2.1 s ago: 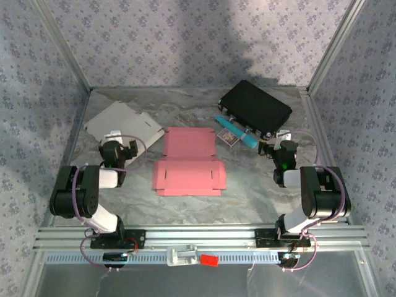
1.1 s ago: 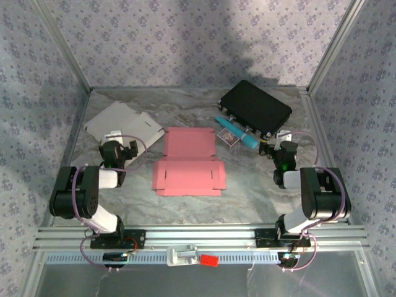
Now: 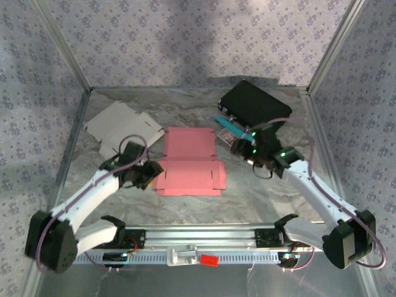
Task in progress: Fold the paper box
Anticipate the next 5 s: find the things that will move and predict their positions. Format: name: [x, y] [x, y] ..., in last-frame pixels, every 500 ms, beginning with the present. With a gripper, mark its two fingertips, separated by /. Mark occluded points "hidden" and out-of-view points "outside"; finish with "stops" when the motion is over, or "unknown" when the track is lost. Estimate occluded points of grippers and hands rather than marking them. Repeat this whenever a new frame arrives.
pink paper box: [189, 163] [190, 163] [191, 161] [191, 159] [191, 159] [192, 158] [192, 157] [192, 156] [193, 153] [195, 144] [195, 142]
robot's left gripper: [152, 181]/[161, 172] [156, 192]/[159, 184] [159, 191]/[160, 184] [158, 184]/[159, 179] [156, 189]/[157, 183] [158, 186]/[159, 180] [156, 182]/[156, 177] [158, 178]/[159, 173] [158, 173]/[158, 172] [165, 158]/[165, 158] [166, 157]/[166, 157]
robot's right gripper: [234, 148]/[246, 154] [216, 161]/[226, 168] [213, 159]/[222, 166] [214, 161]/[222, 169] [210, 160]/[219, 167] [214, 162]/[221, 168] [214, 163]/[221, 169] [214, 164]/[221, 170] [214, 164]/[221, 170] [205, 171]/[210, 181] [198, 168]/[199, 178]

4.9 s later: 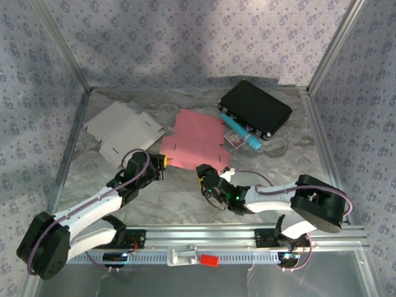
pink paper box: [196, 142] [195, 142] [194, 139] [194, 131] [202, 129] [212, 148] [211, 153] [211, 157] [210, 162] [205, 164] [201, 165]
robot's left gripper: [166, 157]/[166, 157] [165, 157]/[165, 157] [165, 158]/[165, 157] [162, 160]/[162, 144] [140, 129]/[146, 112] [162, 115]/[171, 102] [175, 131]/[184, 119] [184, 133]/[191, 123] [161, 137]/[170, 125] [144, 157]/[151, 151] [143, 166]/[149, 162]
robot's right gripper: [198, 168]/[200, 179] [194, 165]/[194, 171] [195, 163]/[195, 165] [194, 141]/[194, 142] [204, 106]/[204, 107] [212, 122]/[212, 122] [208, 124]/[208, 124] [206, 124]/[206, 124] [207, 132]/[207, 133] [194, 138]/[194, 138] [189, 139]/[189, 140]

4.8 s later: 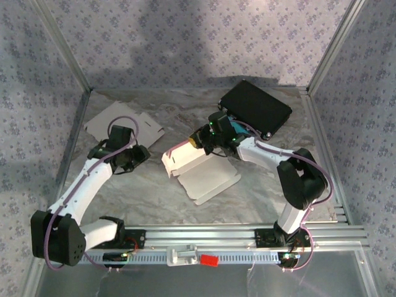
robot's left gripper: [140, 161]/[147, 156] [150, 170]/[156, 169] [161, 171]/[167, 172] [164, 168]/[170, 170] [166, 166]/[171, 168] [168, 166]/[173, 168] [171, 166]/[173, 167] [172, 166]/[175, 168] [172, 165]/[176, 166] [174, 163]/[178, 164] [176, 162]/[179, 163]

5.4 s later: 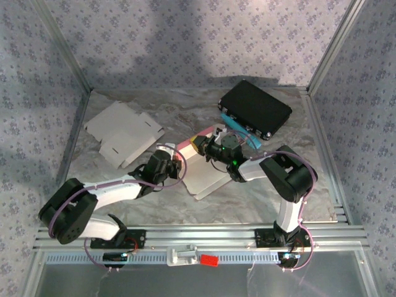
pink paper box: [206, 161] [206, 161] [206, 160] [206, 160] [204, 157] [201, 152] [200, 150] [204, 146] [210, 134] [213, 128] [212, 131]
robot's left gripper: [175, 161]/[179, 162] [175, 160]/[178, 160] [177, 157]/[177, 157] [176, 157]/[178, 157] [175, 157]/[176, 157] [172, 154]/[172, 154] [169, 140]/[170, 140] [173, 141]/[173, 141] [182, 129]/[183, 129] [188, 127]/[188, 127] [188, 130]/[188, 129]
robot's right gripper: [190, 140]/[190, 141] [191, 140]/[191, 140] [192, 138]/[192, 138] [193, 138]/[193, 138] [192, 138]/[192, 139] [194, 139]/[196, 147] [226, 103]/[231, 113] [227, 110]/[234, 117] [248, 106]/[252, 109] [243, 96]/[247, 99] [234, 96]/[238, 98]

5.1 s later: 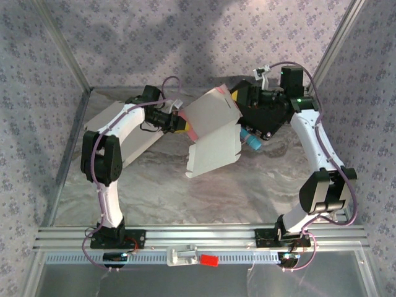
pink paper box: [212, 131] [213, 131] [213, 131] [212, 132] [212, 134] [212, 136] [206, 154] [198, 168] stops
robot's left gripper: [188, 130]/[188, 130] [188, 130]/[188, 130] [188, 130]/[188, 130] [188, 131]/[188, 130] [188, 131]/[188, 131] [187, 132]/[187, 132] [179, 146]/[179, 146] [173, 153]/[173, 153] stops
robot's right gripper: [233, 96]/[236, 98] [230, 100]/[234, 101] [230, 99]/[235, 100] [225, 102]/[230, 102] [223, 105]/[230, 103] [223, 108]/[230, 106] [228, 138]/[236, 137] [237, 149]/[244, 149] [231, 153]/[238, 152] [223, 155]/[230, 152] [219, 158]/[224, 154]

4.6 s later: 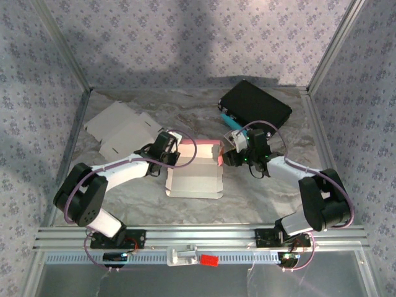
pink paper box: [196, 168] [196, 168] [197, 166] [198, 164] [200, 162] [201, 161] [203, 162] stops
robot's left gripper: [171, 153]/[171, 153] [171, 153]/[171, 153] [171, 153]/[171, 153] [170, 153]/[171, 153] [172, 152]/[172, 152] [176, 145]/[176, 145] [179, 149]/[179, 149] stops
robot's right gripper: [223, 156]/[229, 152] [218, 157]/[224, 153] [216, 154]/[219, 152] [216, 148]/[220, 146] [217, 143]/[220, 142] [222, 136]/[222, 136] [227, 143]/[227, 143] [225, 139]/[229, 140] [224, 141]/[228, 141] [227, 140]/[227, 140] [227, 142]/[229, 142]

